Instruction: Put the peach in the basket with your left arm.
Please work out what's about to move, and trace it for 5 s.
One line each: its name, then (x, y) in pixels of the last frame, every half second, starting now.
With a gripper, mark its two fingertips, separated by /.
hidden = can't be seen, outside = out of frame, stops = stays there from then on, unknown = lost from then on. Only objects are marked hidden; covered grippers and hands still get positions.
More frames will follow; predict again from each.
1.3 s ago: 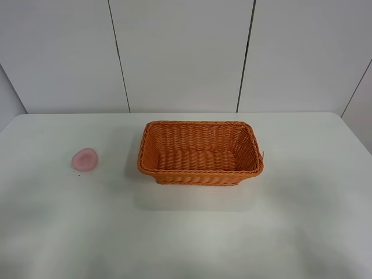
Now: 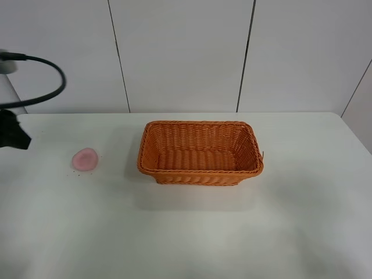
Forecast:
pink peach: (85, 159) (85, 159) (85, 159) (84, 160) (121, 155) (160, 150) (199, 145) (200, 160) (203, 163) stops
black gripper: (0, 149)/(27, 149) (58, 134)/(87, 134) (73, 155)/(99, 156) (78, 157)/(88, 161) (116, 152)/(124, 156) (155, 147)/(162, 151) (194, 142)/(200, 146) (191, 148)/(204, 155) (171, 122)/(199, 131) (131, 97)/(160, 101) (81, 92)/(110, 90)

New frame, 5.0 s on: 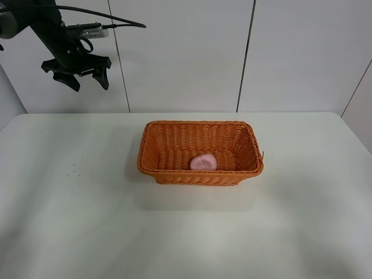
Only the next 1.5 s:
black gripper: (77, 91)/(106, 90) (37, 126)/(70, 125) (0, 156)/(38, 156) outside

